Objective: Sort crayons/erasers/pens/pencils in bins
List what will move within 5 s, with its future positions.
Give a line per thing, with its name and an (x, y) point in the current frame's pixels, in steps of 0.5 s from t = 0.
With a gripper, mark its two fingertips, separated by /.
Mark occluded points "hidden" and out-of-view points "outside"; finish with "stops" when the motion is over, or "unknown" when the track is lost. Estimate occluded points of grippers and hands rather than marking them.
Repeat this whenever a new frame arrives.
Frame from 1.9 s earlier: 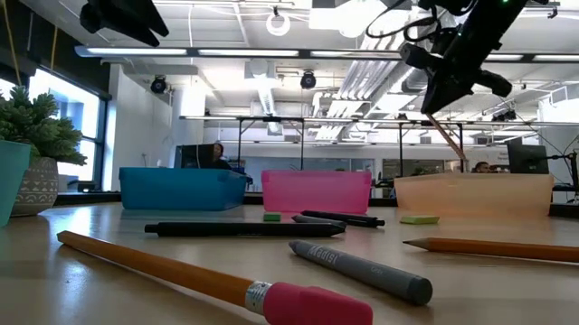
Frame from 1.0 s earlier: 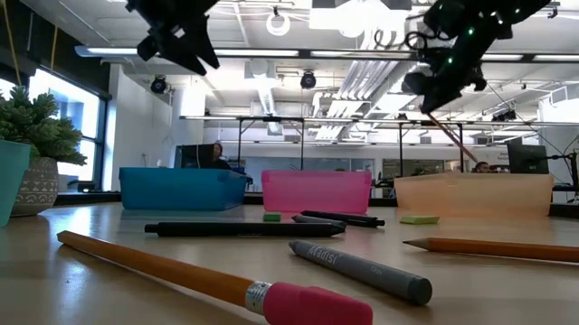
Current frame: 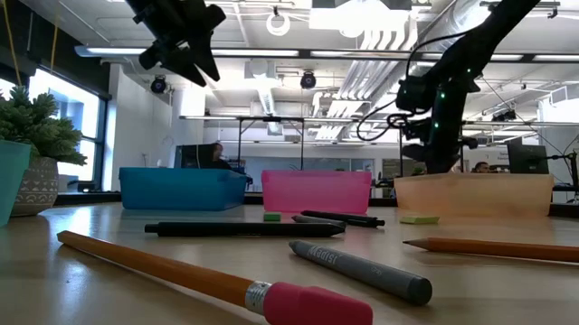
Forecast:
robot's left gripper: (206, 85)/(217, 80) (208, 86)/(219, 80) (209, 87)/(221, 76) (229, 58)/(235, 37) (218, 28)/outside (214, 1)/outside (221, 55)/(222, 32) (206, 122)/(207, 110) (192, 173)/(184, 171) (190, 227)/(179, 237) (189, 236)/(184, 240)
robot's right gripper: (434, 186)/(435, 186) (431, 186)/(438, 185) (409, 146)/(417, 150) (392, 120)/(401, 127) (387, 107)/(397, 116) (389, 99)/(399, 108) (409, 113)/(418, 121) (415, 118)/(425, 125) stops

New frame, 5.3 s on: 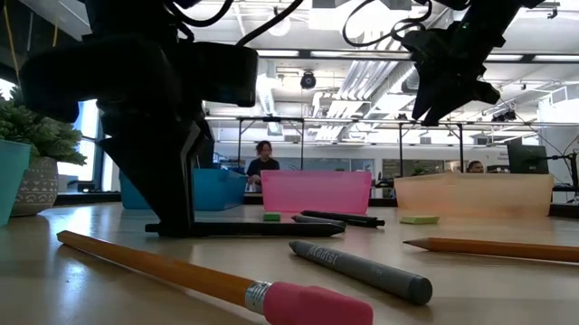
black pen: (244, 229) (237, 194) (219, 140) (155, 189) (129, 228) (129, 228) (129, 228) (129, 228) (130, 228) (133, 221) (127, 180)
pencil with pink eraser cap: (220, 284) (220, 284) (220, 284) (213, 286) (209, 287) stops
robot's left gripper: (181, 241)/(180, 242) (179, 195)/(179, 195) (165, 139)/(165, 139) (132, 89)/(132, 89) (149, 106)/(148, 100) (147, 142)/(143, 124) (159, 184)/(153, 170) (150, 226)/(143, 222) (144, 244)/(139, 246) (134, 248)/(133, 249) (153, 195)/(152, 194)

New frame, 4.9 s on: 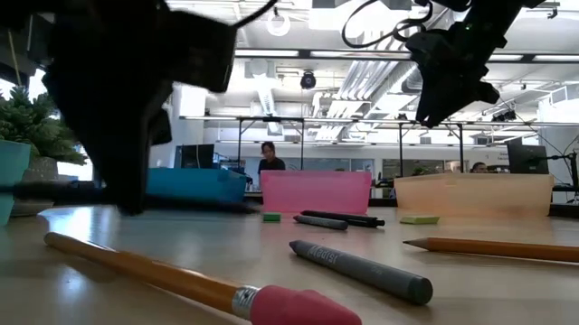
black pen: (125, 199) (115, 109) (90, 57) hidden hidden hidden hidden hidden hidden hidden hidden
robot's left gripper: (143, 211)/(142, 210) (153, 111)/(152, 108) (53, 57)/(52, 54) outside outside outside outside outside (45, 60)/(47, 28) (136, 77)/(141, 56) (166, 92)/(177, 75)
robot's right gripper: (419, 123)/(428, 128) (421, 124)/(430, 129) (423, 125)/(431, 130) (422, 124)/(431, 129) (422, 124)/(431, 130) (424, 121)/(435, 128) (419, 104)/(430, 114) (399, 84)/(407, 95) (387, 51)/(391, 61) (392, 70)/(392, 77) (393, 107)/(388, 108)

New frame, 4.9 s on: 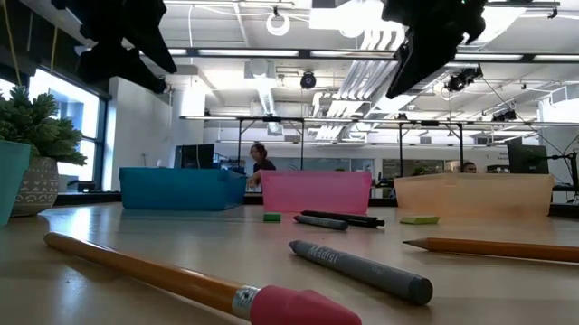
yellow-green eraser: (419, 219) (419, 219) (419, 219) (419, 219) (419, 219) (419, 219) (423, 220) (430, 221) (394, 179) (320, 113) (282, 80)
robot's left gripper: (163, 90)/(174, 73) (170, 96)/(183, 81) (170, 97)/(183, 82) (170, 97)/(182, 82) (170, 97)/(182, 82) (166, 97)/(178, 80) (153, 94)/(162, 72) (145, 95)/(159, 64) (143, 95)/(162, 65) (175, 89)/(195, 59) (225, 94)/(244, 61)
robot's right gripper: (393, 97)/(389, 100) (401, 157)/(392, 156) (423, 195)/(408, 193) (427, 207)/(413, 205) (432, 226)/(418, 223) (440, 236)/(430, 234) (430, 225)/(424, 224) (438, 222)/(431, 222) (402, 183)/(397, 184) (320, 111)/(318, 113) (284, 82)/(284, 84)

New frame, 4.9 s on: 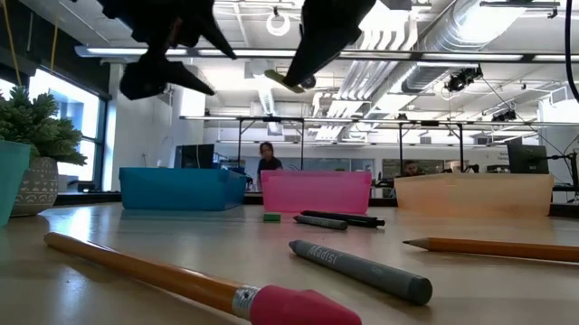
yellow-green eraser: (284, 81) (274, 77) (266, 73) (266, 74) (257, 89) (232, 114) (198, 132) (189, 154) hidden hidden hidden
robot's left gripper: (215, 93)/(235, 62) (253, 92)/(270, 57) (261, 84)/(271, 64) (265, 76)/(267, 71) (262, 82)/(263, 80) (233, 110)/(233, 109) (199, 128)/(200, 128) (189, 150)/(191, 150) (186, 159)/(197, 155) (193, 129)/(203, 123) (190, 96)/(195, 86)
robot's right gripper: (288, 85)/(288, 86) (271, 75)/(272, 77) (270, 76)/(271, 78) (270, 77)/(272, 79) (270, 78)/(275, 82) (291, 66)/(300, 73) (303, 70)/(313, 76) (314, 90)/(320, 94) (325, 100)/(331, 102) (325, 99)/(334, 105) (331, 94)/(346, 104)

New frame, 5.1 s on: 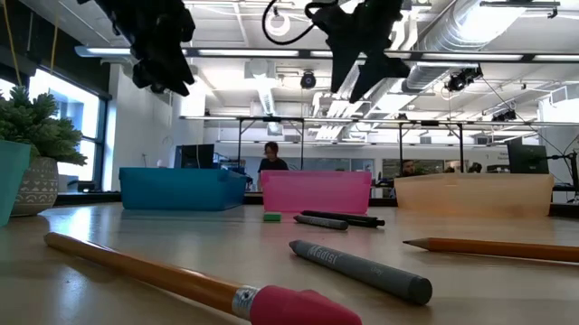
orange wooden pencil: (507, 249) (507, 249) (507, 249) (507, 249) (507, 249) (507, 249) (507, 249) (505, 249) (508, 251) (516, 235) (478, 113)
robot's left gripper: (188, 94)/(192, 83) (181, 85)/(179, 73) (160, 93)/(156, 82) stops
robot's right gripper: (335, 93)/(352, 103) (369, 86)/(383, 98) (459, 88)/(462, 105) outside outside outside outside outside outside outside outside

